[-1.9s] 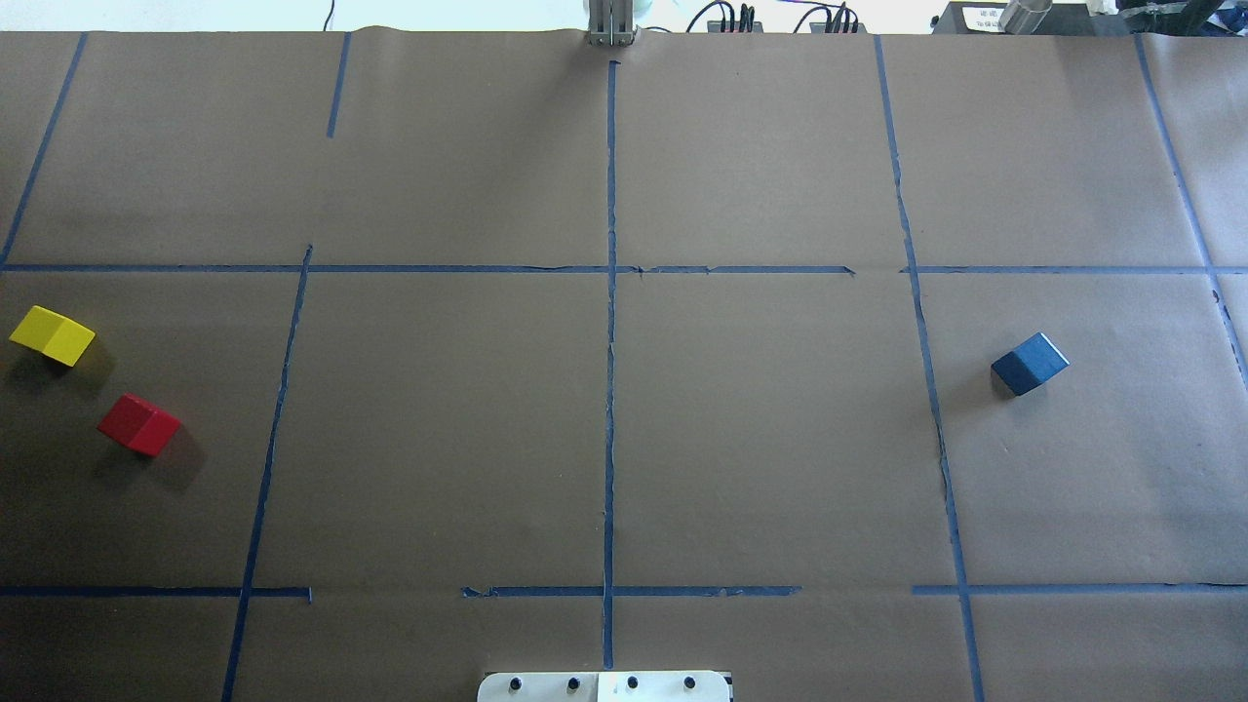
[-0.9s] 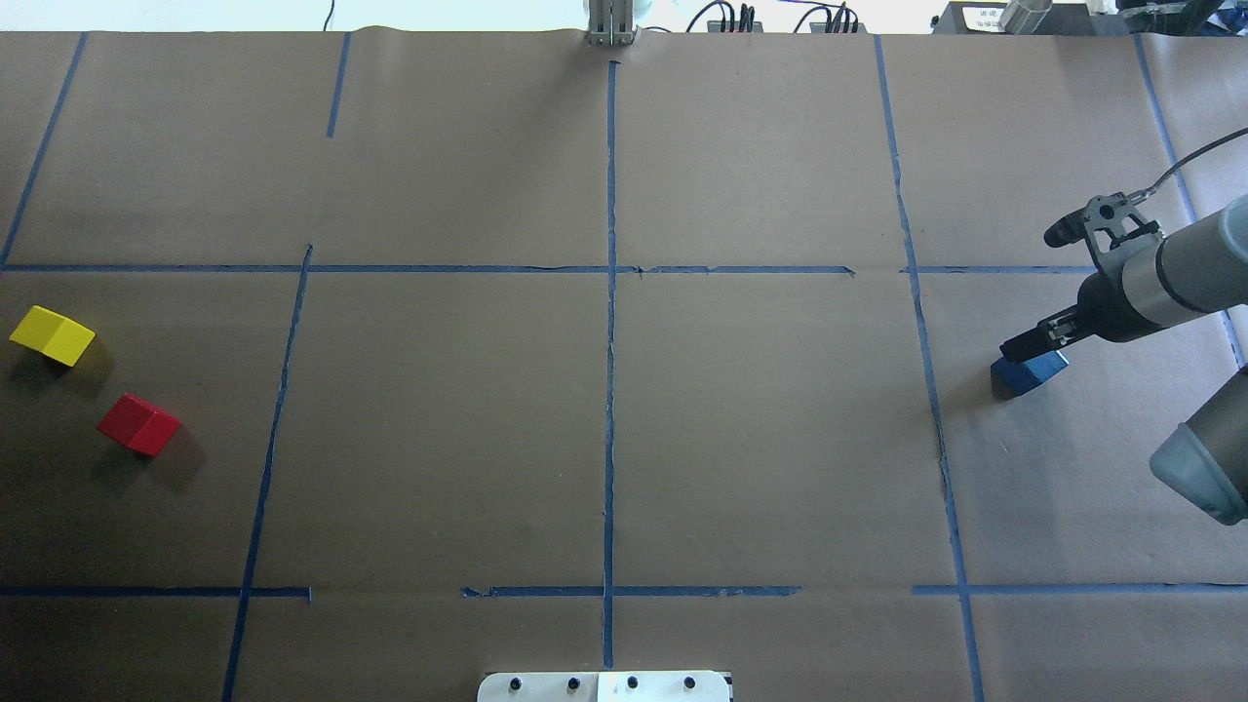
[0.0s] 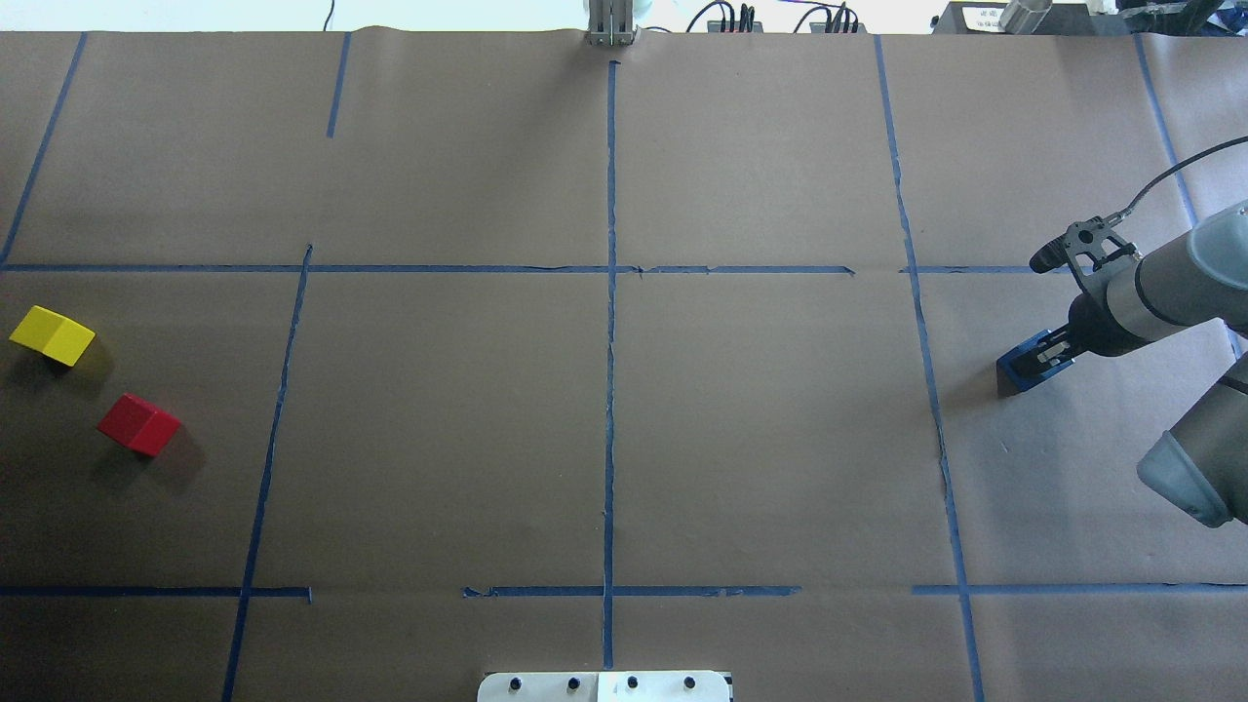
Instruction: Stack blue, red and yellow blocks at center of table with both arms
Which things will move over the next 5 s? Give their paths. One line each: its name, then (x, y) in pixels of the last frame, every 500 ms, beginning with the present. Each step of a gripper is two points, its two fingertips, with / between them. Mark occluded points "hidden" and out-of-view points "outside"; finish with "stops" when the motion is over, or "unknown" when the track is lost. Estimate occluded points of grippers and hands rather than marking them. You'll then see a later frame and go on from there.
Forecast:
blue block: (1030, 363) (890, 345) (750, 327) (616, 367) (599, 384) stops
robot's left gripper: outside outside outside outside outside outside outside outside outside outside (61, 344)/(117, 371)
robot's right gripper: (1019, 368)/(1056, 347) (929, 329)/(967, 322) (735, 319)/(778, 320) (595, 357)/(638, 360) (580, 378)/(627, 379) (573, 344)/(647, 345) (691, 246)/(769, 239) (967, 204)/(1037, 179) outside outside outside

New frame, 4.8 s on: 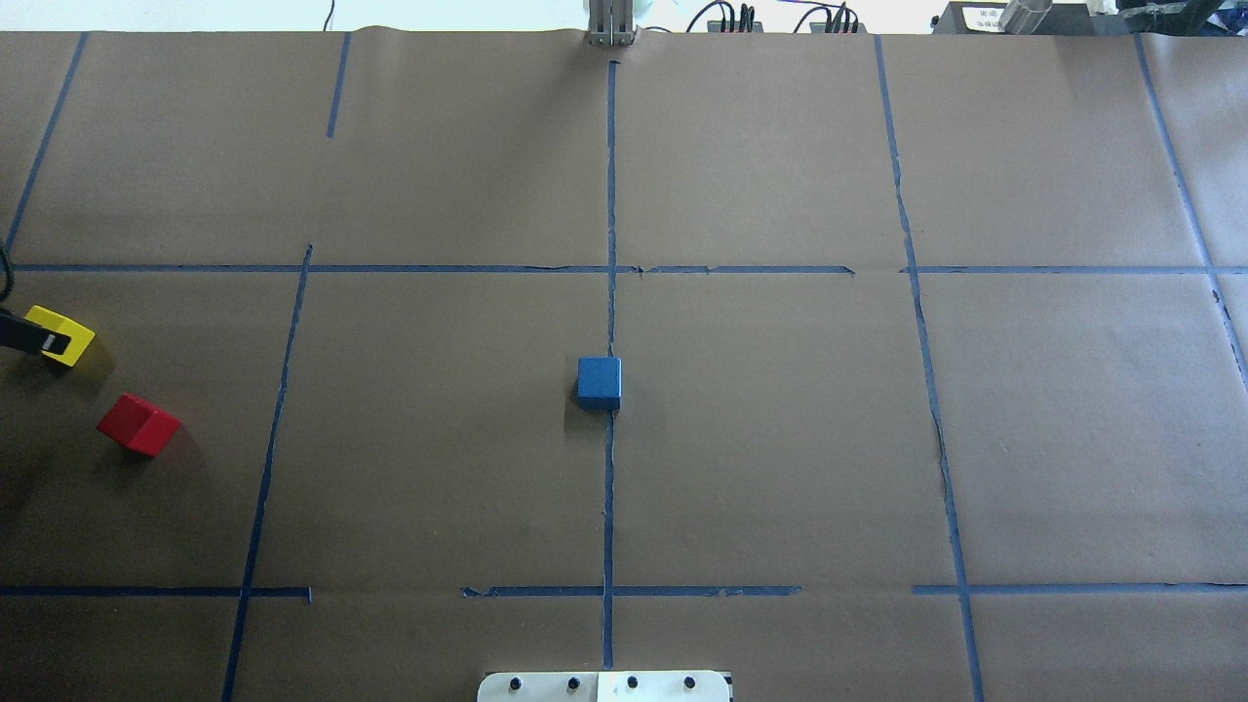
red block: (140, 425) (140, 425) (144, 426) (160, 426) (214, 411) (382, 389) (562, 380) (607, 381) (603, 368) (598, 355) (595, 358)
robot's left gripper: (11, 316)/(67, 344) (96, 376)/(153, 404) (117, 409)/(175, 437) (143, 418)/(177, 435) (180, 402)/(215, 416) (369, 386)/(414, 393) (551, 377)/(599, 379) (591, 379)/(637, 379) (584, 364)/(629, 365) (577, 353)/(622, 353) (578, 358)/(622, 357)

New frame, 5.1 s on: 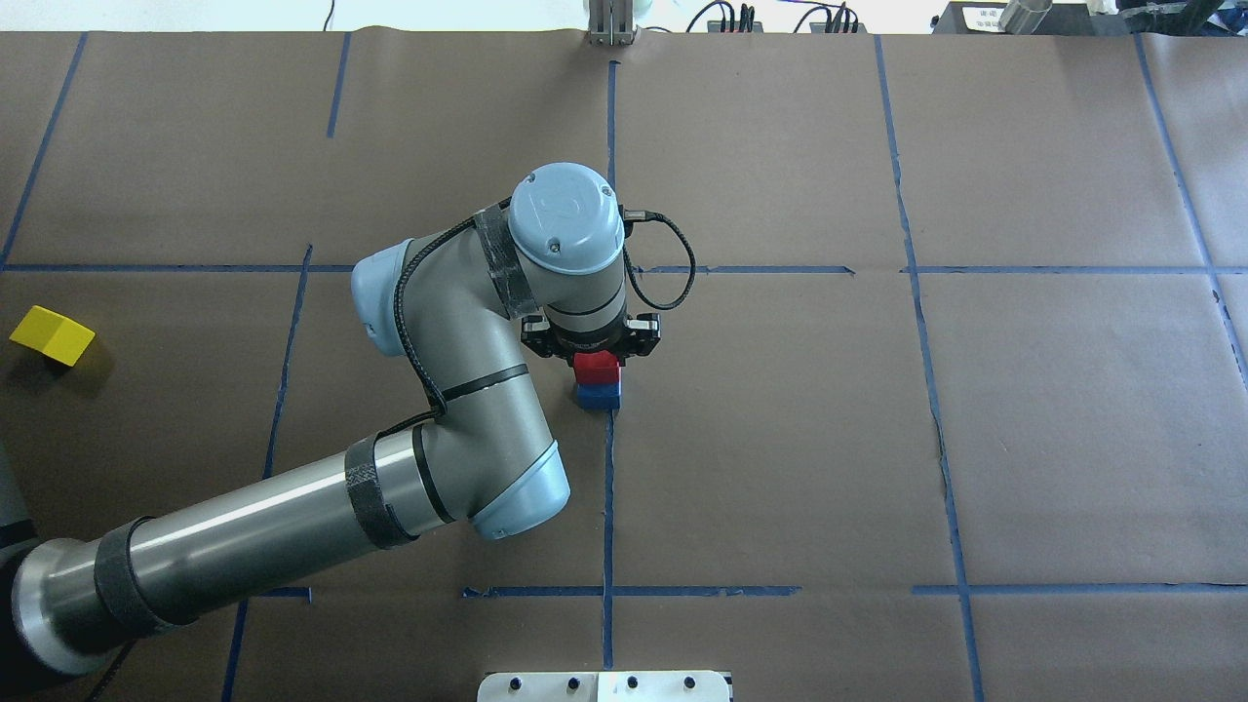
robot's left gripper: (578, 358)/(622, 358) (580, 360)/(624, 359) (573, 362)/(617, 362) (572, 363)/(616, 363) (577, 367)/(622, 366) (577, 369)/(626, 369) (559, 357)/(637, 357) (433, 305)/(510, 321) (172, 238)/(238, 270) outside/(53, 308) outside/(33, 333)

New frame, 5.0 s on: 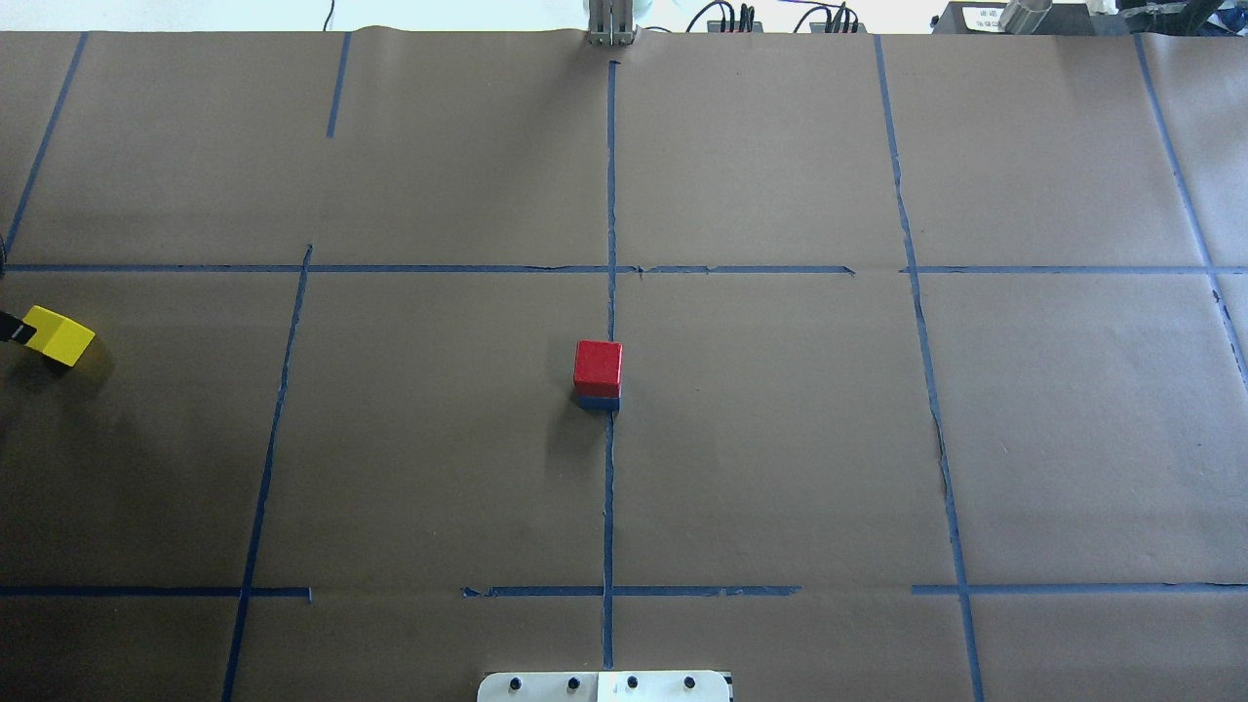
yellow block: (53, 335) (53, 335) (53, 335) (72, 338) (123, 316) (198, 276) (371, 278) (545, 336) (591, 368) (596, 360) (591, 347)
robot's left gripper: outside/(33, 333) outside/(49, 331) (18, 322)/(77, 343) (47, 343)/(102, 366) (95, 331)/(127, 344) (185, 288)/(222, 294) (374, 292)/(419, 291) (531, 354)/(580, 351) (579, 393)/(627, 391) (577, 375)/(625, 374) (571, 364)/(619, 362)

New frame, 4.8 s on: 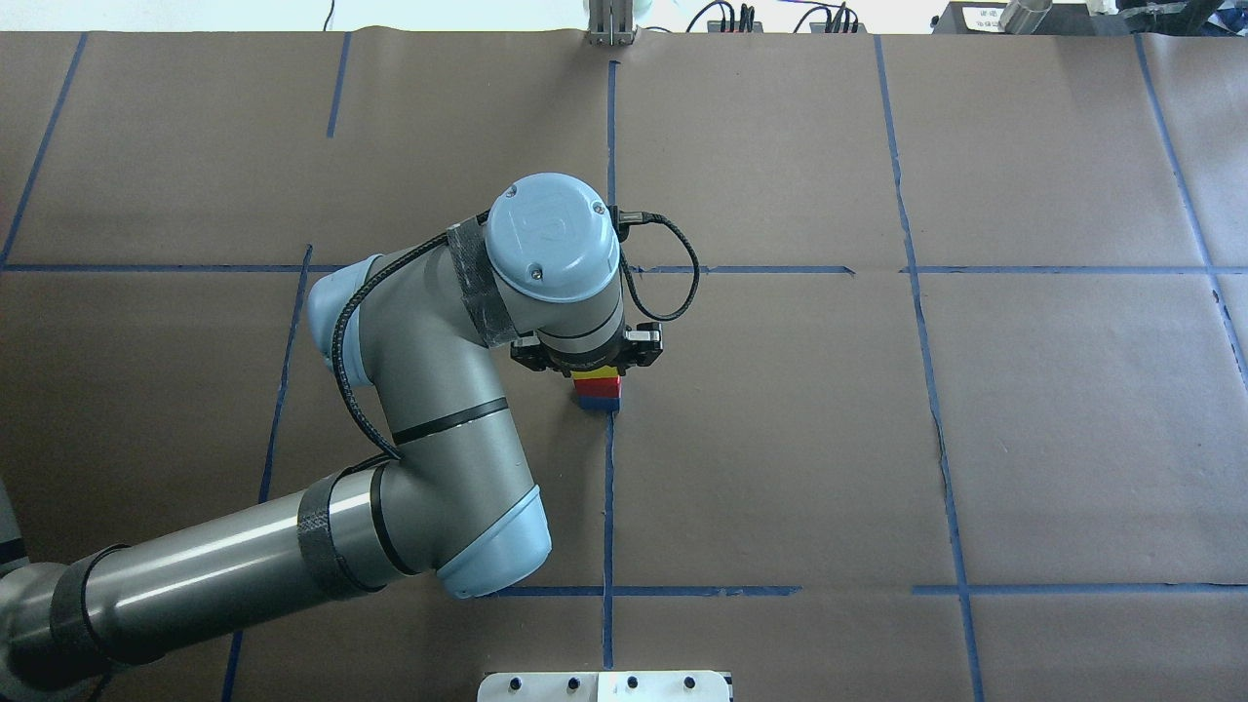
robot's left gripper: (574, 368)/(621, 366) (570, 363)/(617, 361) (576, 362)/(623, 360) (574, 363)/(627, 361) (560, 359)/(641, 357) (500, 315)/(584, 318) (265, 235)/(345, 251) outside/(16, 244) outside outside outside

